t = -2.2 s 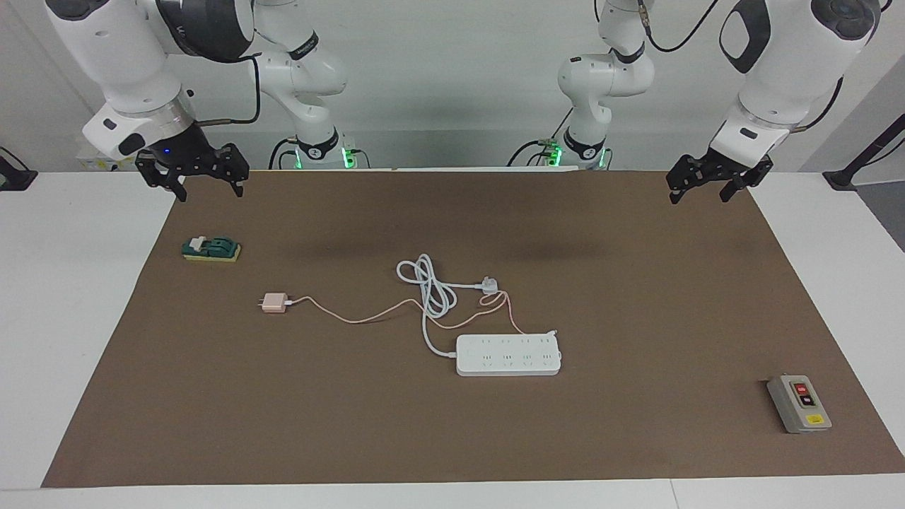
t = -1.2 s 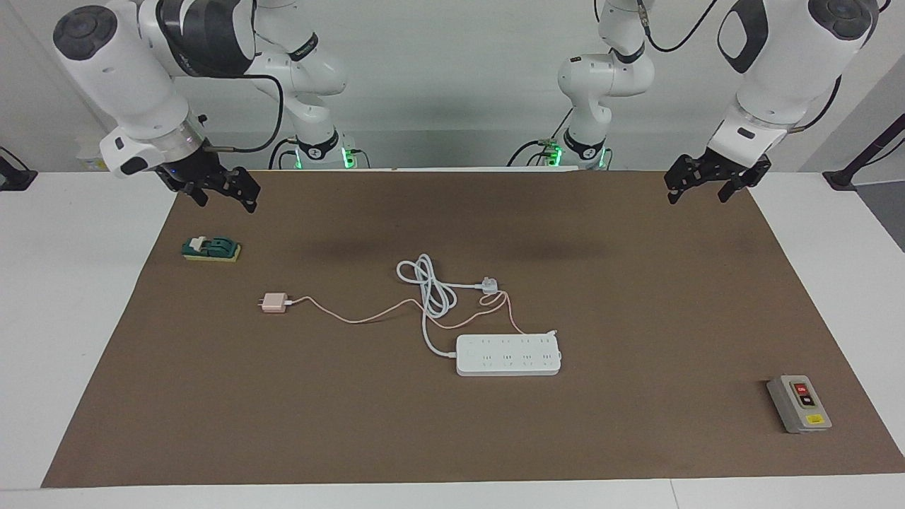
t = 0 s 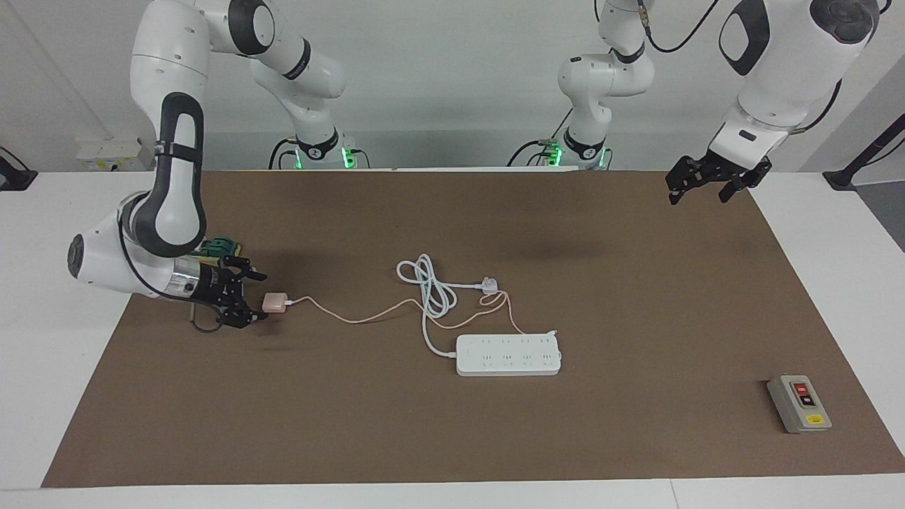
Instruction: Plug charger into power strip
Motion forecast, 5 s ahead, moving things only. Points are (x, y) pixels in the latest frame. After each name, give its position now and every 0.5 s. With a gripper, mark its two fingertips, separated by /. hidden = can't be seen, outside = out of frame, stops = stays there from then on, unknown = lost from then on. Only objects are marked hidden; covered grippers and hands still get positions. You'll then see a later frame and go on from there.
pink charger: (274, 303) (274, 303) (274, 303) (280, 301) (316, 297) (378, 291) (451, 281) (503, 271) (525, 263) stops
robot's left gripper: (675, 200)/(721, 197) (673, 200)/(720, 198) (659, 201)/(702, 202) (644, 216)/(676, 224) (628, 218)/(650, 234) (613, 220)/(628, 240) (600, 229)/(608, 249) (584, 236)/(584, 257) (559, 240)/(556, 262) (547, 243)/(546, 265) (540, 247)/(538, 269)
robot's right gripper: (265, 281)/(266, 316) (268, 281)/(269, 317) (271, 286)/(272, 319) (277, 295)/(278, 312) (300, 295)/(301, 313) (374, 284)/(377, 304) (447, 275)/(451, 295) (501, 266)/(504, 285) (519, 256)/(523, 275) stops

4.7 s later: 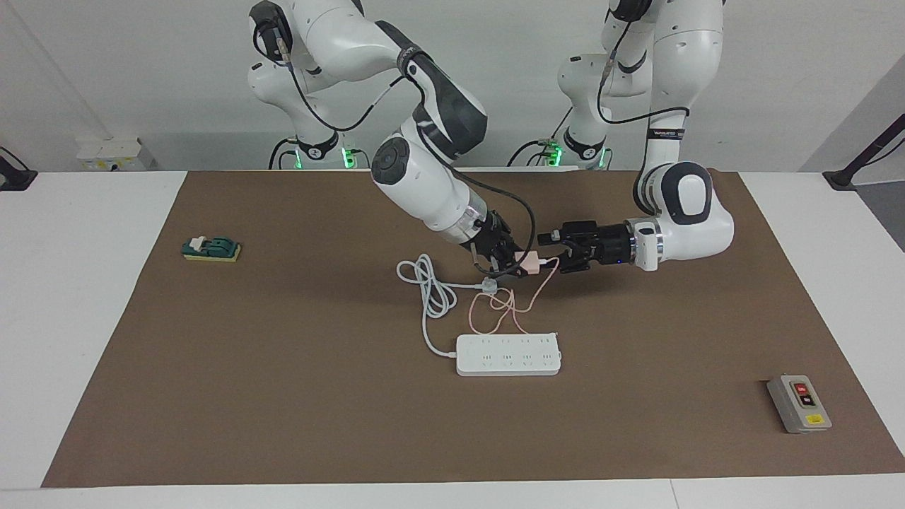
pink charger: (527, 262) (529, 263) (529, 263) (529, 264) (537, 267) (557, 276) (554, 283) (532, 289) (535, 307) (553, 331) (549, 334)
robot's left gripper: (541, 242)/(539, 264) (537, 250)/(536, 272) (530, 250)/(529, 270) (524, 256)/(524, 265) (528, 257)/(528, 266) (561, 270)/(565, 281) (556, 278)/(565, 289) (531, 284)/(540, 297) (532, 306)/(536, 319) (559, 327)/(563, 340) (555, 331)/(558, 344)
robot's right gripper: (520, 256)/(523, 274) (520, 256)/(524, 274) (520, 256)/(523, 274) (520, 256)/(523, 274) (515, 248)/(520, 282) (478, 265)/(478, 306) (374, 271)/(378, 311) (286, 262)/(315, 286) (200, 243)/(249, 247) (193, 194)/(245, 191) (194, 191)/(246, 189)

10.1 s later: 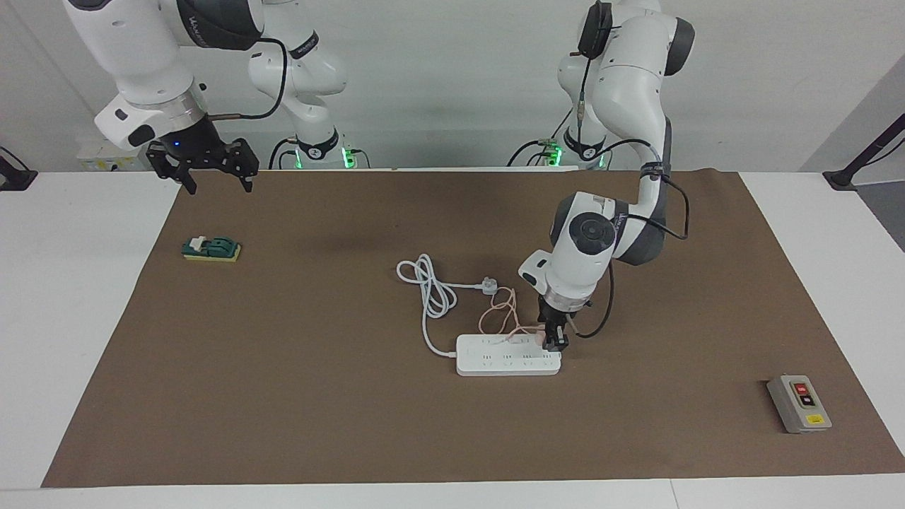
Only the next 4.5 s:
robot's left gripper: (543, 322)/(548, 346) (540, 297)/(553, 334) (564, 222)/(596, 256) (633, 161)/(679, 181) (659, 166)/(708, 174) (662, 169)/(711, 175) (662, 190)/(709, 195) (664, 189)/(711, 191) (672, 197)/(721, 200) (669, 208)/(717, 210)

